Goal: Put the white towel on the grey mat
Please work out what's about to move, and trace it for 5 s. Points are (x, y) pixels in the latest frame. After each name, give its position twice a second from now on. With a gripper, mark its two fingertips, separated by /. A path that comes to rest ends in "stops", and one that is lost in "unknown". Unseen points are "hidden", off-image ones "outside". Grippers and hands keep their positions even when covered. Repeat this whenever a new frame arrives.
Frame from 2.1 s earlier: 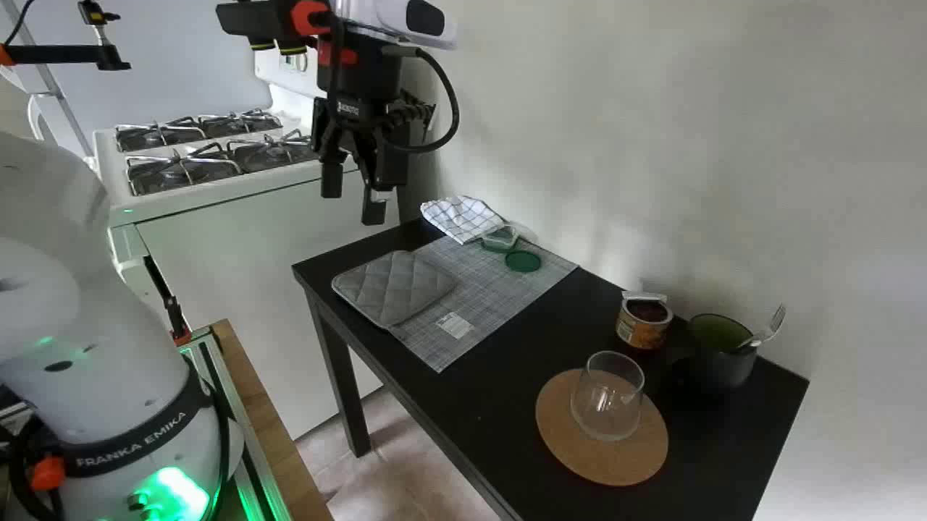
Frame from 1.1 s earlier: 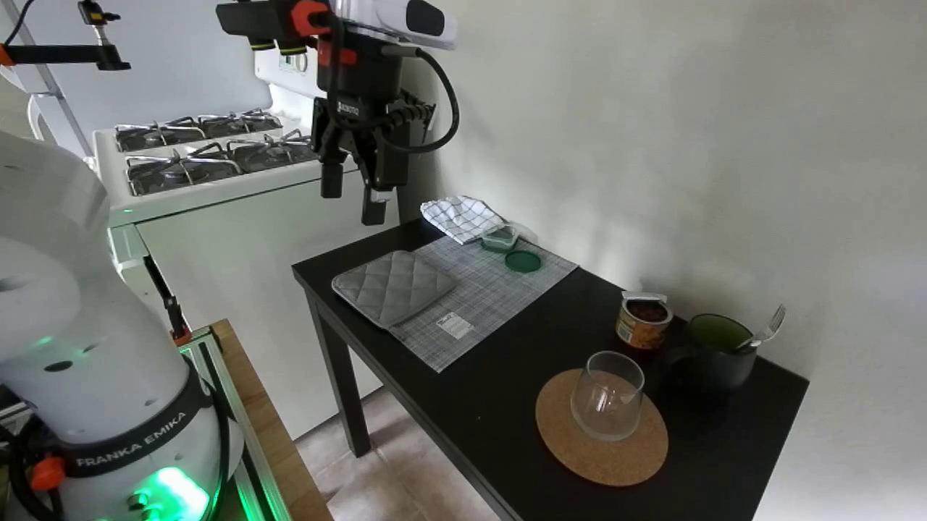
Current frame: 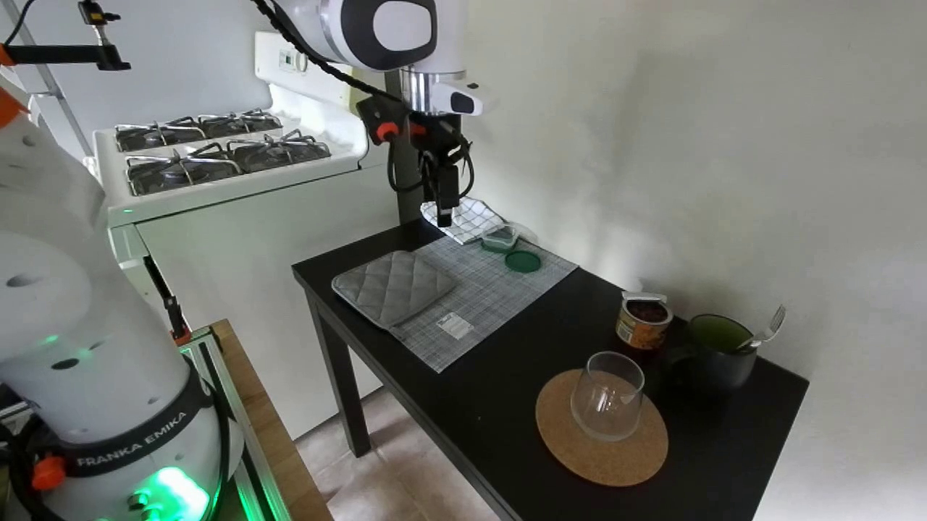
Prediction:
gripper: (446, 226)/(431, 203) (455, 223)/(440, 200) (481, 188)/(461, 165) (439, 201)/(424, 176) (445, 199)/(430, 175) (445, 199)/(430, 175) (446, 200)/(430, 175) (444, 219)/(431, 193) (457, 240)/(443, 214) stops

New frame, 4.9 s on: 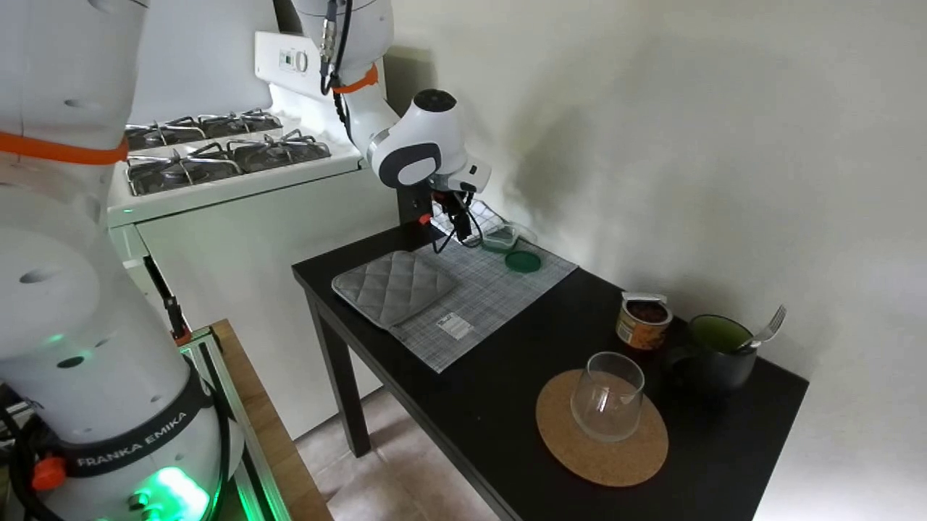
white checkered towel: (462, 219) (462, 219) (462, 219) (464, 219) (468, 219) (467, 216) (462, 210) (452, 195) (429, 186) (405, 177) (384, 176)
gripper: (462, 238)/(447, 213) (467, 241)/(452, 216) (464, 241)/(452, 220) (464, 244)/(452, 223) (468, 245)/(456, 225) (467, 240)/(462, 231) (464, 234)/(463, 233) (451, 168)/(450, 167) (423, 128)/(422, 126) (380, 120)/(378, 118) (369, 127)/(367, 125)

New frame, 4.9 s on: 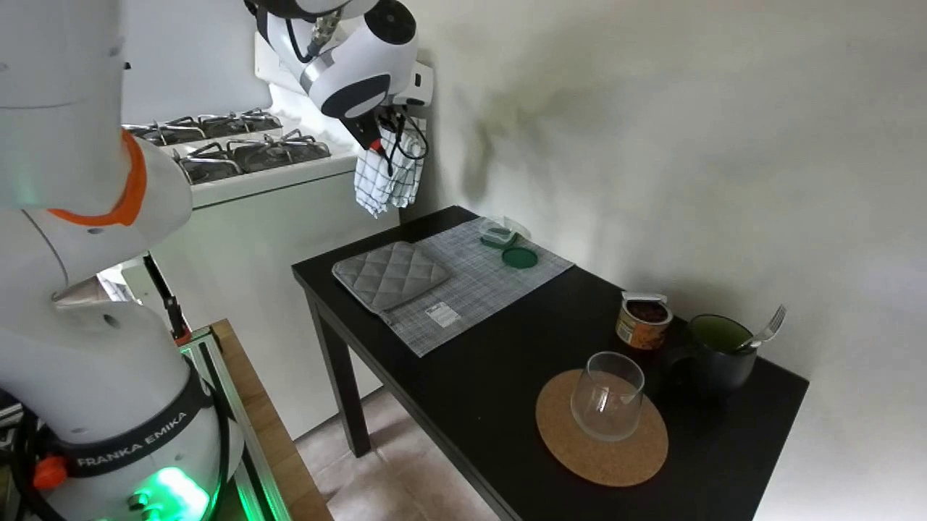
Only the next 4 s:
white checkered towel: (388, 171) (373, 191) (357, 212) (346, 229) (354, 233) (365, 232) (379, 237) (381, 253) (380, 265)
gripper: (377, 123)/(375, 122) (343, 137)/(341, 136) (333, 171)/(331, 169) (357, 209)/(355, 208) (382, 213)/(380, 212) (378, 211)/(377, 210) (395, 216)/(393, 215) (374, 243)/(364, 235) (405, 213)/(377, 193)

